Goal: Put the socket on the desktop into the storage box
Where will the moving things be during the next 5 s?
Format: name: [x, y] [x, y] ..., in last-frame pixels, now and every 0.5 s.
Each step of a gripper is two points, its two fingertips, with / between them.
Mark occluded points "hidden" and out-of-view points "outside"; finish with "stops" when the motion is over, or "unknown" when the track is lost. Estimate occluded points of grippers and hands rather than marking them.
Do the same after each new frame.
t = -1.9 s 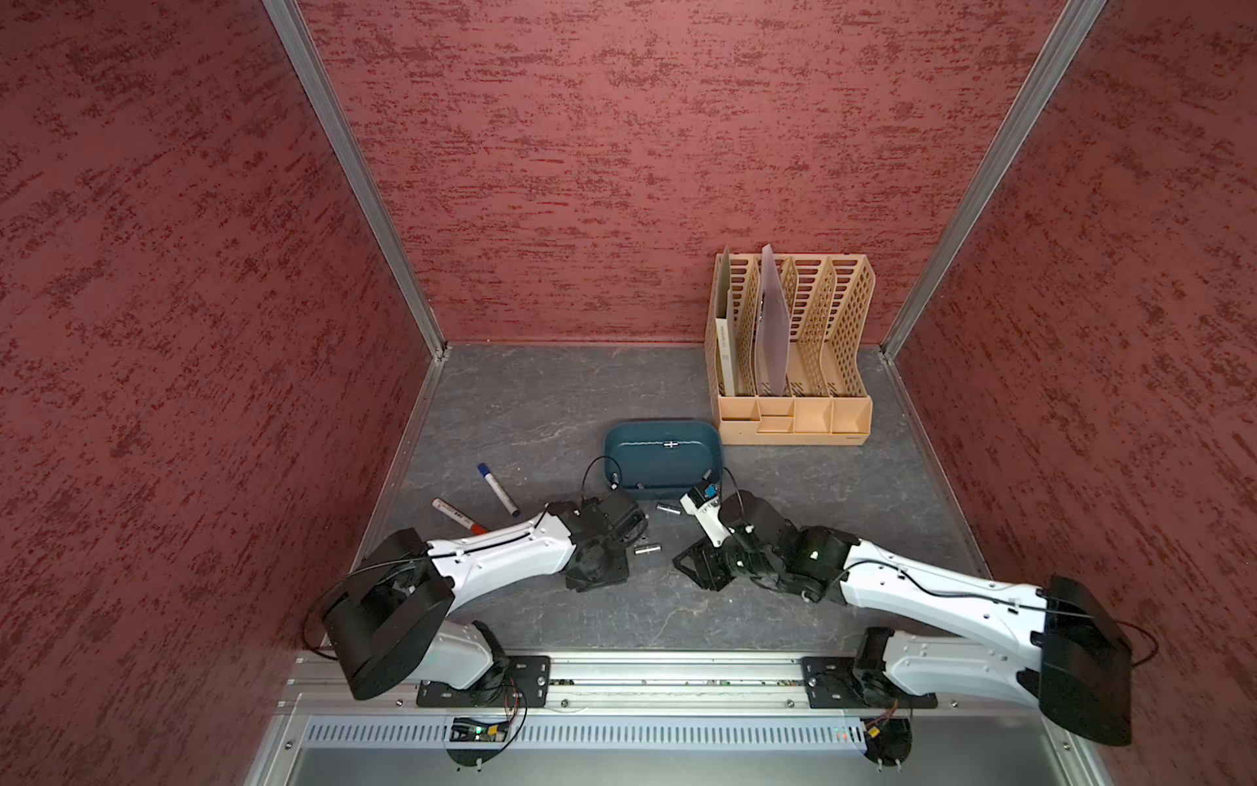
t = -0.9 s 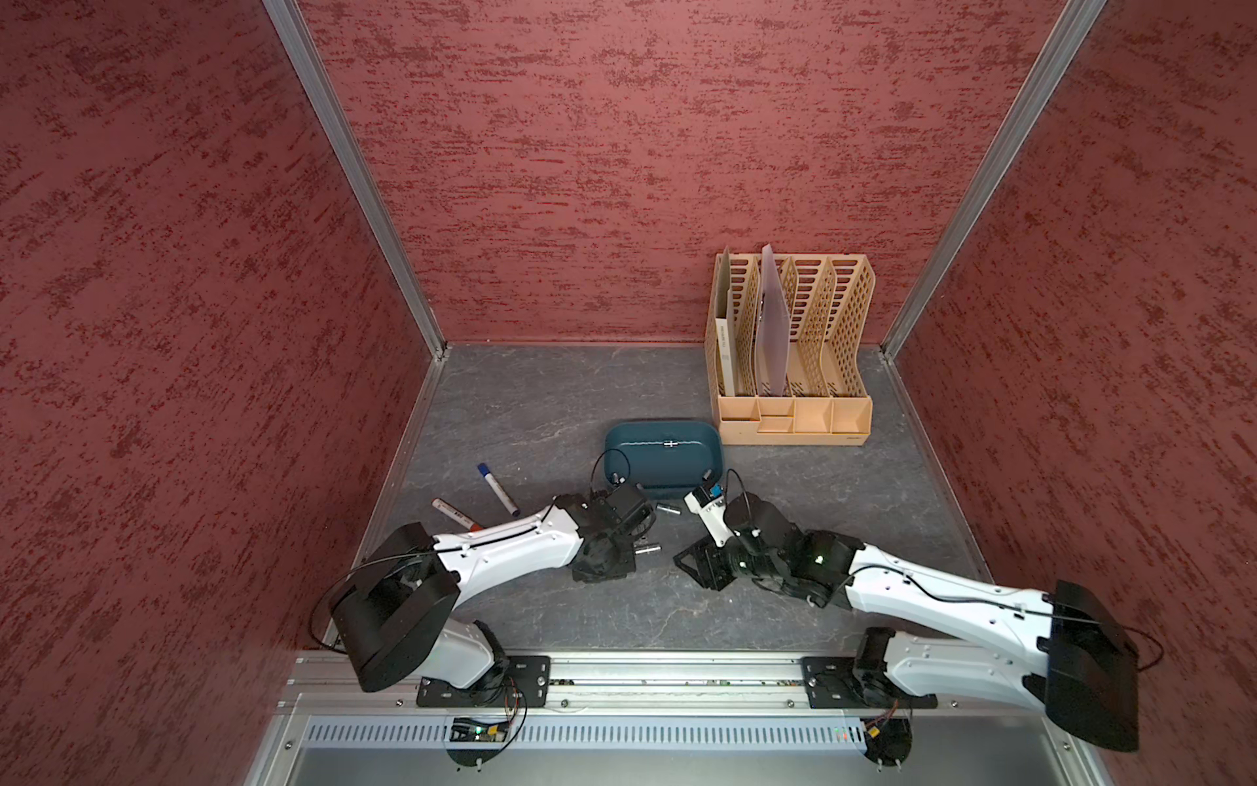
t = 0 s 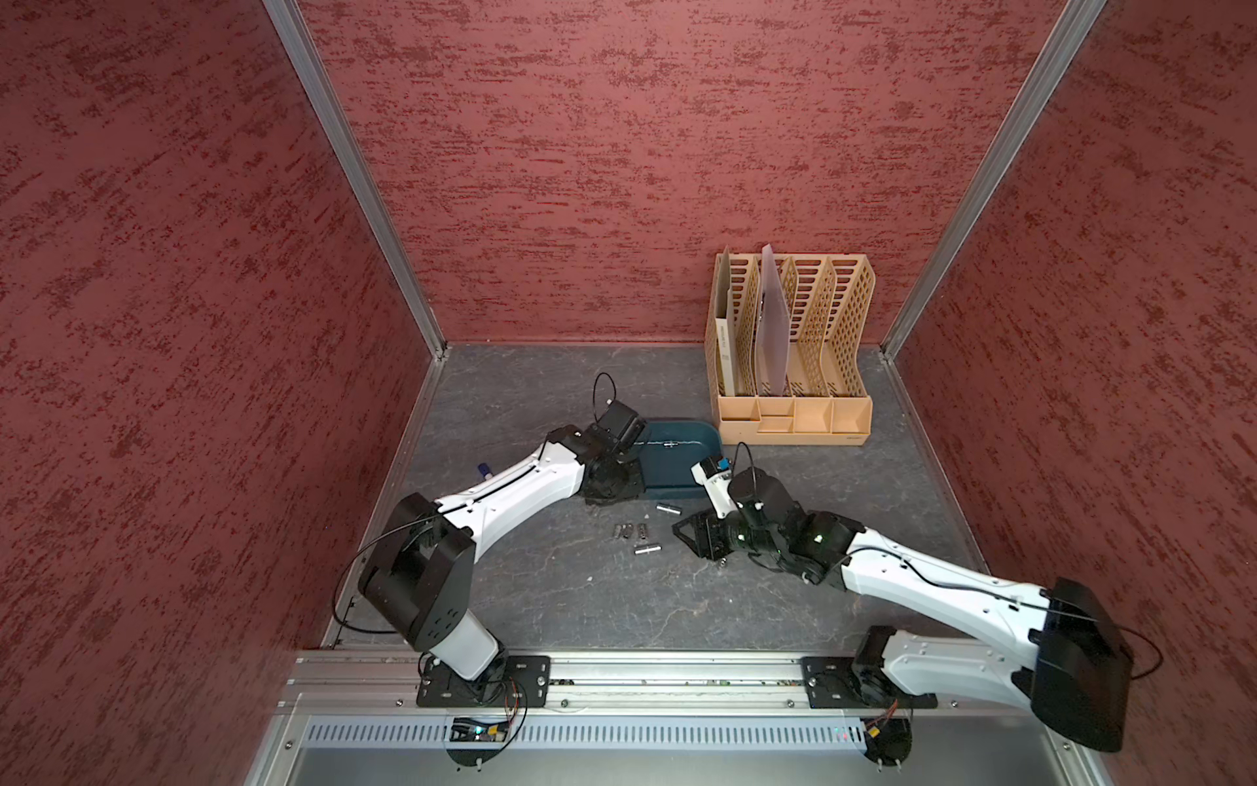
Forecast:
robot's left gripper: [624, 493]/[633, 491] [628, 466]/[637, 464] [633, 458]/[641, 456] [630, 461]/[642, 458] [625, 460]/[647, 456] [624, 453]/[650, 447] [621, 488]/[648, 480] [627, 534]/[654, 526] [634, 560]/[660, 553] stops
robot's right gripper: [673, 530]/[691, 523] [664, 517]/[682, 512] [660, 513]/[678, 509] [661, 512]/[680, 509] [663, 509]/[682, 505] [670, 510]/[689, 507] [693, 523]/[714, 523] [716, 542]/[739, 544] [722, 556]/[746, 557] [715, 560]/[738, 561] [715, 566]/[731, 566]

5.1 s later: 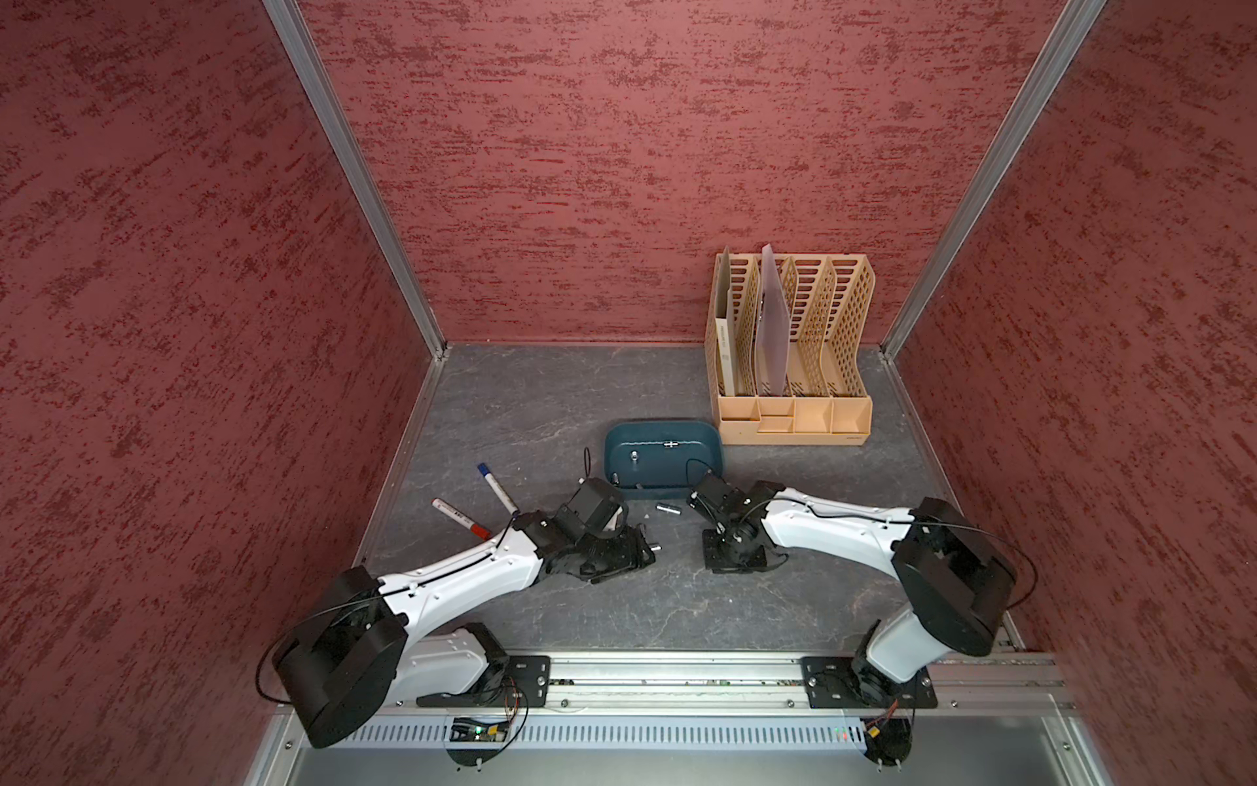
robot's left gripper: [627, 568]/[654, 560] [625, 570]/[653, 561] [612, 556]/[640, 544] [590, 537]/[617, 521] [579, 534]/[605, 515] [575, 532]/[601, 513] [575, 532]/[600, 513] [575, 533]/[600, 514] [574, 533]/[599, 514] [572, 536]/[598, 517] [576, 525]/[602, 509]
robot's right gripper: [715, 567]/[728, 567] [716, 566]/[725, 566] [694, 534]/[703, 534] [665, 496]/[673, 496] [644, 467]/[652, 467] [642, 464]/[649, 465] [642, 464]/[651, 465] [640, 467]/[654, 468] [641, 455]/[658, 457] [651, 472]/[670, 473] [665, 504]/[683, 502]

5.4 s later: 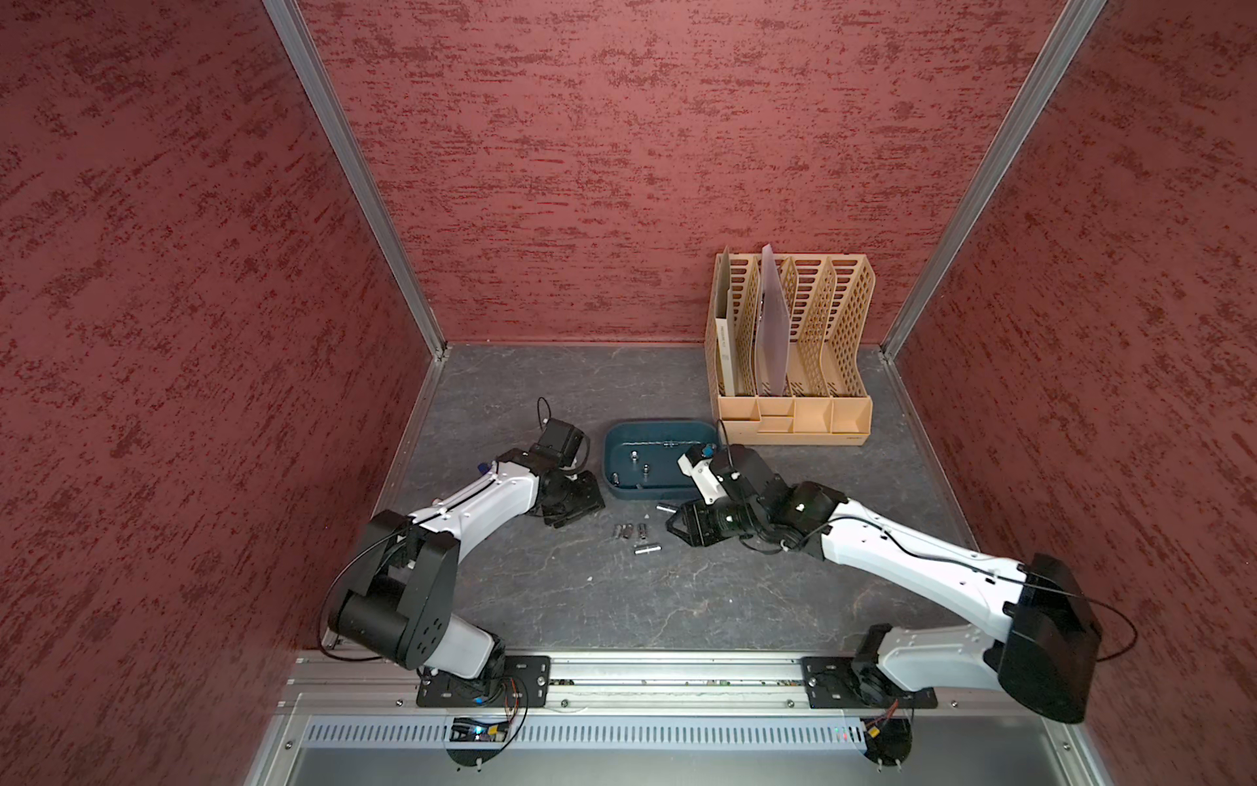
robot's left gripper: [581, 515]/[604, 505] [587, 514]/[606, 509] [591, 511]/[605, 509] [596, 513]/[604, 513] [594, 512]/[601, 512] [602, 491]/[610, 490] [624, 461]/[631, 460] [637, 457]/[644, 456] [640, 459]/[647, 458] [632, 459]/[655, 456] [627, 445]/[654, 440]

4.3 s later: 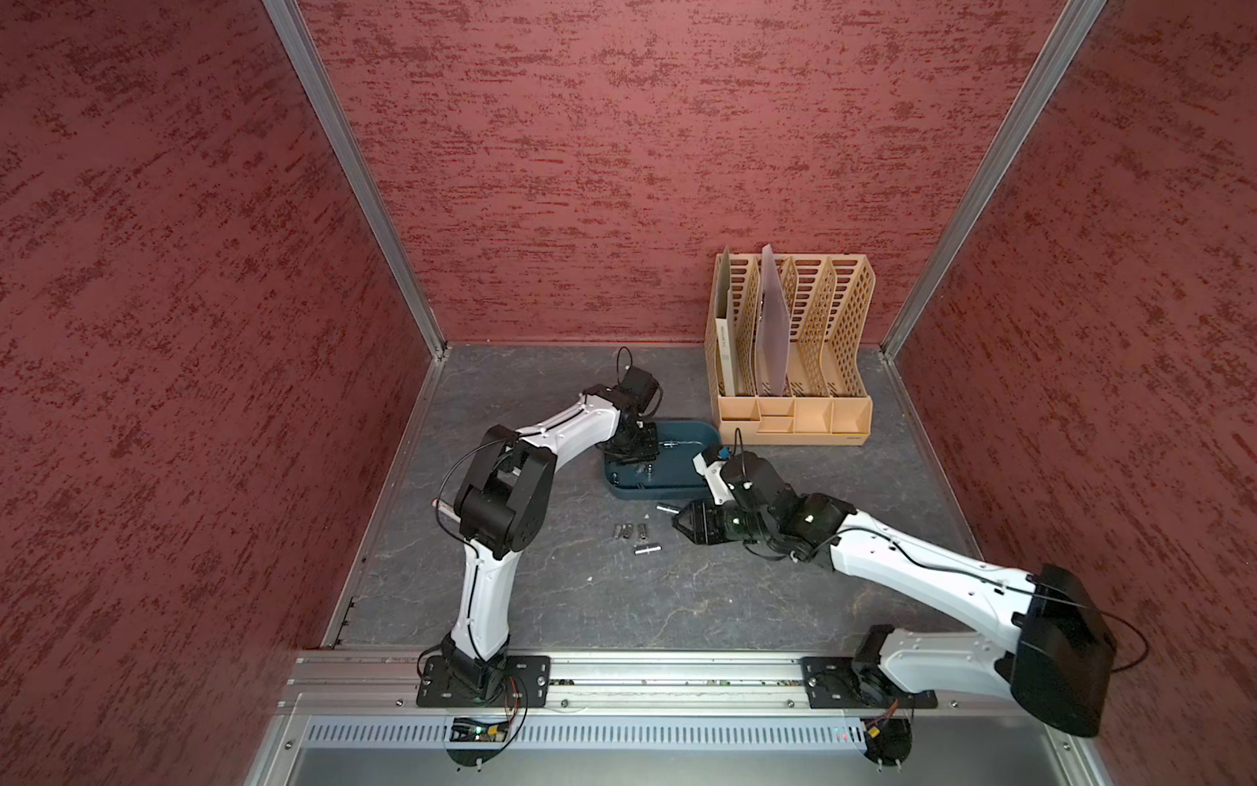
robot's left gripper: [636, 460]/[652, 458] [631, 449]/[656, 445] [614, 463]/[644, 457] [579, 509]/[610, 500] [563, 529]/[594, 516] [562, 533]/[593, 519] [560, 535]/[590, 520] [557, 536]/[587, 521] [556, 537]/[586, 522] [557, 539]/[587, 524] [582, 540]/[611, 525]
robot's right gripper: [673, 522]/[690, 520] [673, 523]/[691, 521] [676, 526]/[697, 525] [661, 537]/[686, 533] [636, 550]/[682, 540] [637, 552]/[679, 544] [628, 556]/[669, 547] [634, 558]/[666, 551] [637, 558]/[661, 552] [642, 561]/[667, 556] [648, 541]/[673, 538]

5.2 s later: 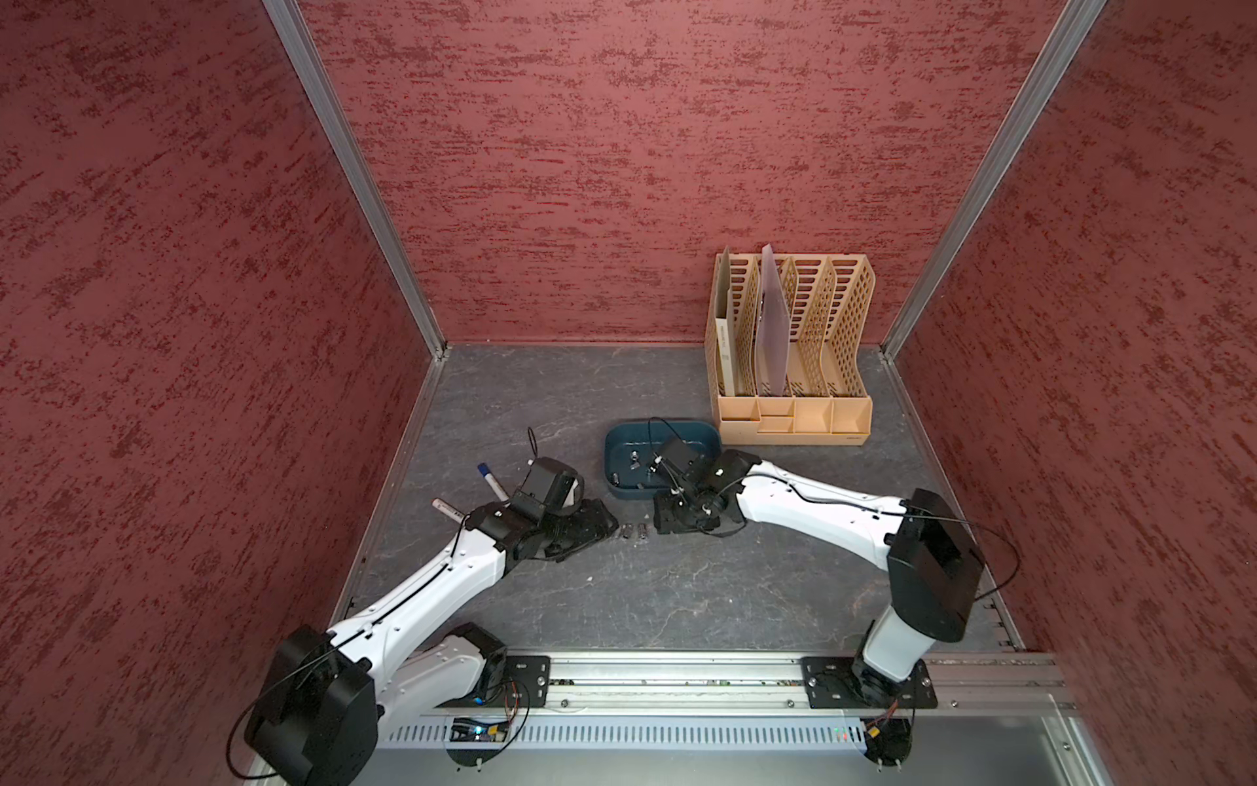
robot's left gripper: [589, 539]/[617, 525] [600, 516]/[628, 501] [596, 512]/[623, 497] [594, 522]/[621, 507] [593, 525]/[620, 510] [593, 528]/[621, 513] [594, 529]/[621, 517] [603, 527]/[623, 520] [608, 530]/[622, 527] stops
robot's right gripper: [657, 522]/[682, 520] [665, 468]/[689, 468] [671, 461]/[695, 462] [674, 461]/[699, 462] [672, 460]/[699, 462] [664, 453]/[693, 454] [675, 493]/[704, 492] [675, 520]/[700, 518] [666, 522]/[691, 521] stops

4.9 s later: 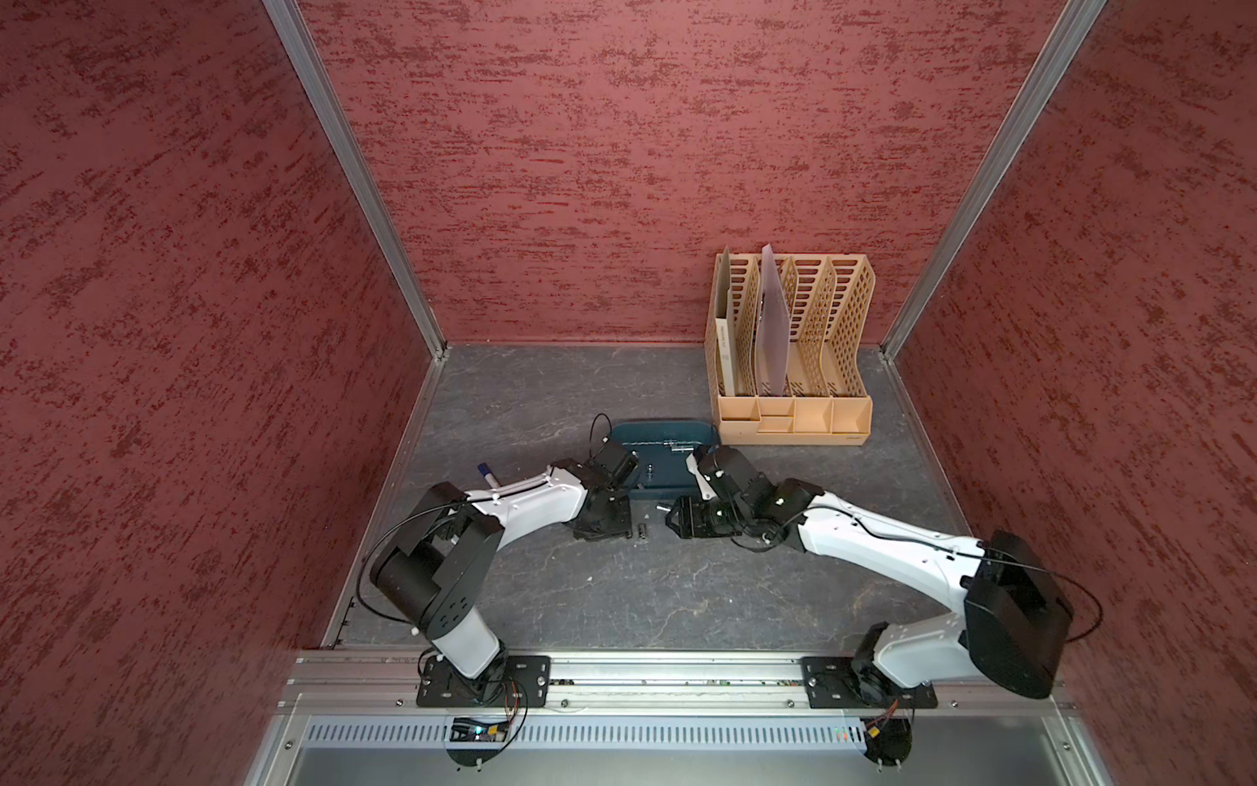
robot's left gripper: [609, 533]/[620, 531] [612, 530]/[618, 529] [612, 524]/[618, 524] [622, 485]/[628, 484] [634, 450]/[640, 448] [642, 441]/[648, 439] [641, 446]/[651, 444] [632, 442]/[654, 437] [613, 461]/[640, 454] [597, 502]/[626, 492] [589, 532]/[617, 520]

